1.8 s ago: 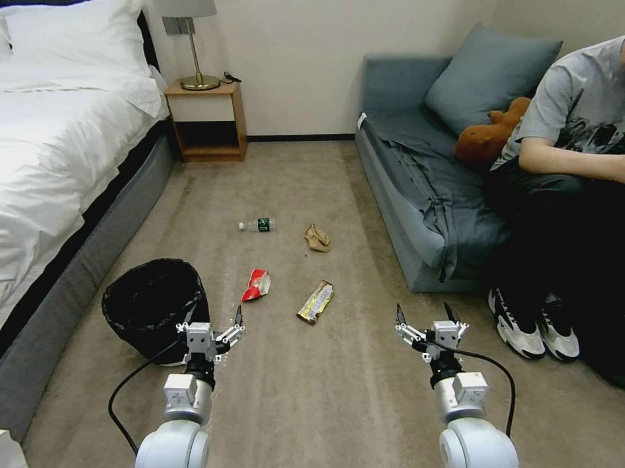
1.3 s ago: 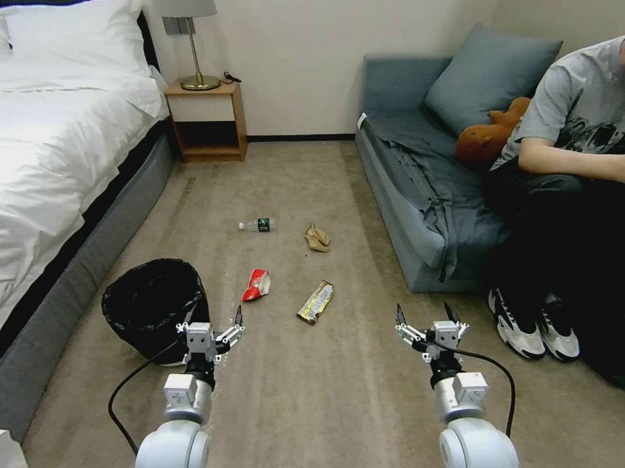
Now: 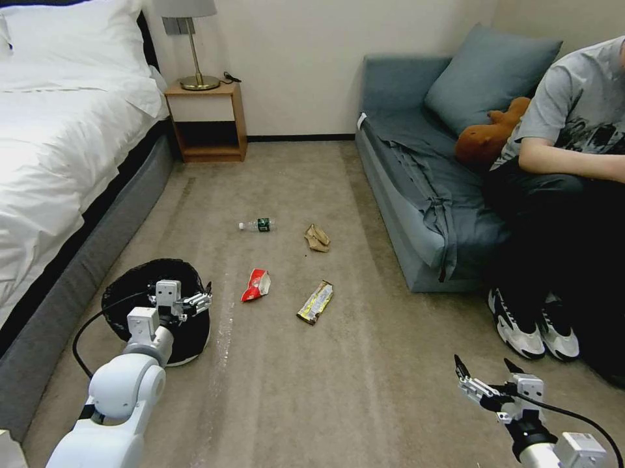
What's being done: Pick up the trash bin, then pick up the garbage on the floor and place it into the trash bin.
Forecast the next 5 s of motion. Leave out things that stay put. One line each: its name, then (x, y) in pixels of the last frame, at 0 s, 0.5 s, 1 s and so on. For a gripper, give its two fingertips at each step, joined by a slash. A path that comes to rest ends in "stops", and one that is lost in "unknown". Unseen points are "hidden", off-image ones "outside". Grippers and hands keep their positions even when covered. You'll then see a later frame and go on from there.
black-lined trash bin: (157, 311) (157, 311) (157, 311) (157, 311) (157, 311) (157, 316) (161, 313) (155, 312) (146, 308) (141, 304) (136, 305)
robot's left gripper: (169, 283)/(210, 285) (121, 298)/(164, 296) (53, 296)/(102, 289) (59, 288)/(106, 282) (102, 303)/(142, 299) (104, 310)/(130, 307) (115, 305)/(121, 304) (114, 293)/(116, 293) (99, 284)/(101, 284) (93, 278)/(95, 278) (87, 280)/(89, 280)
robot's right gripper: (507, 363)/(458, 359) (501, 366)/(453, 363) (491, 366)/(443, 365) (485, 368)/(438, 368) (480, 370)/(435, 370) (477, 370)/(433, 370) (477, 368)/(433, 368) (473, 368)/(429, 367) (460, 362)/(418, 363) (451, 361)/(411, 364) (447, 361)/(407, 365)

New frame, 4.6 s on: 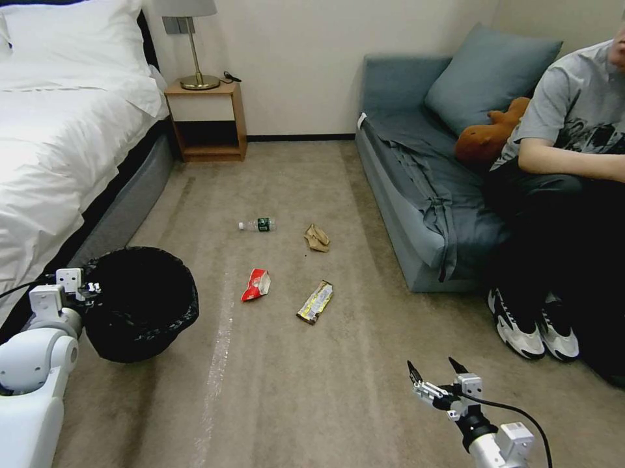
black-lined trash bin: (140, 303) (135, 305) (135, 304) (132, 303) (131, 298) (133, 291) (136, 295) (139, 299) (143, 303) stops
yellow snack wrapper: (315, 302) (315, 308) (317, 348) (318, 390) (319, 411) stops
crushed red paper cup: (257, 285) (256, 290) (250, 326) (244, 364) (241, 382) stops
crumpled brown paper bag: (317, 238) (317, 243) (319, 268) (320, 293) (320, 305) stops
robot's left gripper: (92, 279)/(94, 279) (86, 280)/(88, 280) (85, 279)/(88, 279) (83, 281)/(85, 280) (79, 274)/(81, 274) (82, 268)/(85, 268) (87, 275)/(89, 275) (91, 276)/(93, 276) (92, 281)/(94, 281) stops
robot's right gripper: (450, 362)/(410, 365) (447, 362)/(407, 366) (447, 364)/(407, 368) (445, 366)/(404, 371) (436, 366)/(396, 372) (408, 352)/(372, 359) (385, 343)/(353, 354) (373, 345)/(350, 367) (347, 366)/(330, 393) (332, 380)/(316, 410) (334, 382)/(320, 413)

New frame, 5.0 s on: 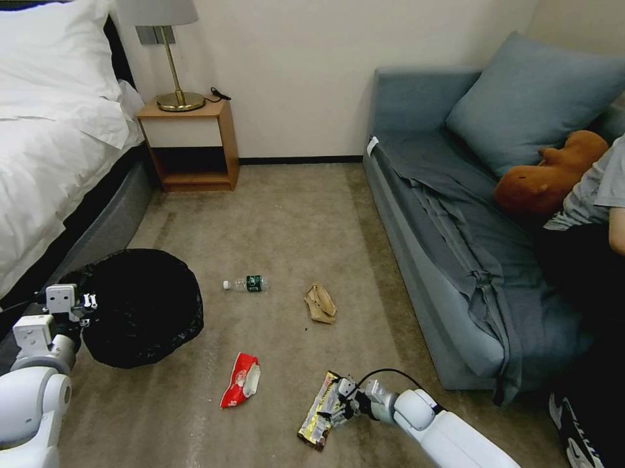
black-lined trash bin: (141, 307) (143, 306) (143, 303) (148, 302) (163, 300) (189, 302) (200, 304) (194, 304) (160, 306) (137, 298) (132, 292)
yellow snack wrapper: (322, 410) (321, 410) (315, 405) (310, 371) (297, 300) (242, 271) (206, 284) (197, 309) (174, 316) (156, 311) (153, 305)
robot's left gripper: (88, 285)/(91, 285) (91, 284)/(93, 284) (91, 282)/(93, 282) (93, 279)/(95, 279) (119, 278)/(121, 278) (147, 279)/(149, 280) (160, 283)/(162, 283) (161, 284)/(163, 284) (128, 283)/(130, 283) (85, 280)/(87, 280) (79, 274)/(81, 274)
robot's right gripper: (334, 382)/(320, 413) (335, 385)/(321, 416) (328, 392)/(321, 410) (329, 373)/(329, 373) (310, 282)/(310, 282) (246, 271)/(246, 271) (231, 277)/(228, 281) (239, 282)/(223, 301) (254, 272)/(226, 298) (263, 321)/(238, 345) (248, 348)/(226, 378)

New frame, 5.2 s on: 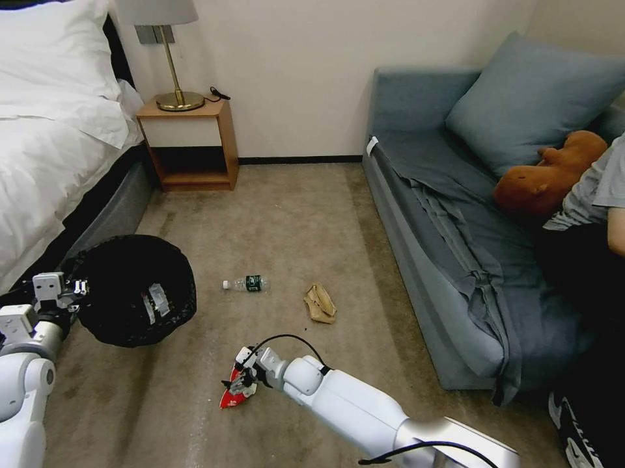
black-lined trash bin: (135, 290) (140, 288) (145, 287) (147, 290) (147, 289) (146, 292) (161, 292) (203, 296) (226, 303) (212, 301) (185, 298)
yellow snack wrapper: (155, 303) (161, 301) (166, 300) (168, 302) (169, 300) (168, 304) (181, 305) (220, 308) (241, 317) (227, 317) (201, 314)
crushed red paper cup: (242, 380) (243, 382) (245, 386) (245, 392) (247, 379) (253, 334) (268, 280) (253, 266) (224, 288) (216, 310) (191, 311)
robot's left gripper: (84, 271)/(86, 271) (88, 269)/(91, 269) (94, 266)/(97, 266) (95, 269)/(97, 269) (97, 268)/(100, 268) (94, 274)/(97, 274) (115, 273)/(117, 273) (164, 274)/(166, 274) (188, 283)/(190, 283) (181, 283)/(182, 283) (147, 281)/(149, 280)
robot's right gripper: (244, 352)/(224, 383) (249, 361)/(231, 393) (255, 369)/(240, 396) (255, 378)/(250, 388) (256, 379)/(256, 380) (264, 324)/(264, 325) (302, 262)/(301, 262) (269, 261)/(269, 261) (232, 275)/(232, 275) (247, 295)/(237, 308) (278, 271)/(253, 297)

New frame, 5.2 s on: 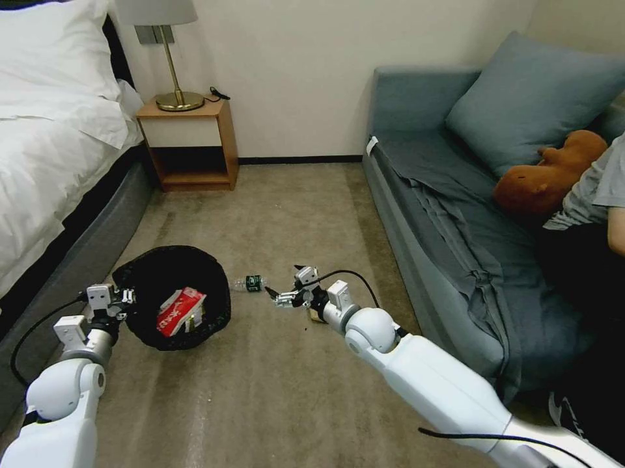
black-lined trash bin: (175, 296) (168, 292) (163, 296) (159, 297) (159, 299) (158, 300) stops
yellow snack wrapper: (190, 313) (184, 308) (179, 311) (175, 312) (175, 313) (175, 315) (175, 316) stops
crushed red paper cup: (181, 311) (176, 307) (171, 310) (167, 311) (167, 313) (167, 314) (168, 315) stops
crumpled brown paper bag: (320, 304) (320, 304) (320, 304) (320, 304) (320, 310) (321, 317) (321, 326) (321, 340) (321, 358) (321, 380) (322, 399)
robot's left gripper: (131, 280)/(132, 280) (123, 278)/(125, 278) (119, 281)/(121, 280) (114, 282)/(116, 281) (115, 285)/(117, 284) stops
robot's right gripper: (296, 268)/(268, 288) (328, 275)/(299, 288) (334, 284)/(306, 296) (333, 288)/(305, 300) (334, 292)/(306, 304) (334, 294)/(306, 306) (334, 297)/(306, 309) (335, 297)/(308, 309) (336, 297)/(309, 310) (333, 298)/(306, 312) (325, 303)/(299, 320)

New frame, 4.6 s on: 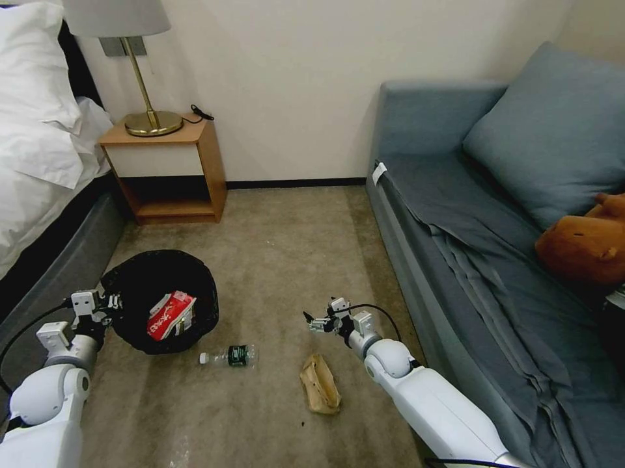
black-lined trash bin: (161, 300) (162, 304) (162, 308) (162, 308) (162, 307) (162, 306) (164, 306) (169, 308) (190, 312) (202, 315) (204, 315)
yellow snack wrapper: (178, 315) (179, 318) (178, 323) (178, 323) (178, 321) (179, 320) (179, 320) (184, 321) (203, 325) (215, 328) (216, 328)
crushed red paper cup: (171, 314) (173, 317) (171, 322) (171, 322) (171, 320) (172, 319) (173, 319) (177, 320) (196, 324) (207, 326) (209, 326)
crumpled brown paper bag: (320, 385) (322, 402) (322, 406) (322, 406) (321, 406) (320, 406) (320, 405) (321, 383) (300, 333) (260, 303) (235, 297)
robot's left gripper: (118, 285)/(120, 285) (119, 288)/(120, 287) (120, 294)/(122, 293) (117, 289)/(119, 289) (120, 289)/(121, 289) (120, 289)/(122, 289) (121, 288)/(123, 288) (126, 289)/(127, 288) (147, 292)/(149, 292) (164, 294)/(166, 294) (166, 294)/(168, 294)
robot's right gripper: (332, 300)/(305, 314) (324, 306)/(298, 324) (312, 345)/(287, 367) (323, 369)/(298, 392) (320, 379)/(301, 399) (308, 381)/(302, 387) (306, 384)/(306, 384) (309, 368)/(309, 368) (300, 310)/(300, 310) (239, 281)/(239, 281) (219, 279)/(219, 279)

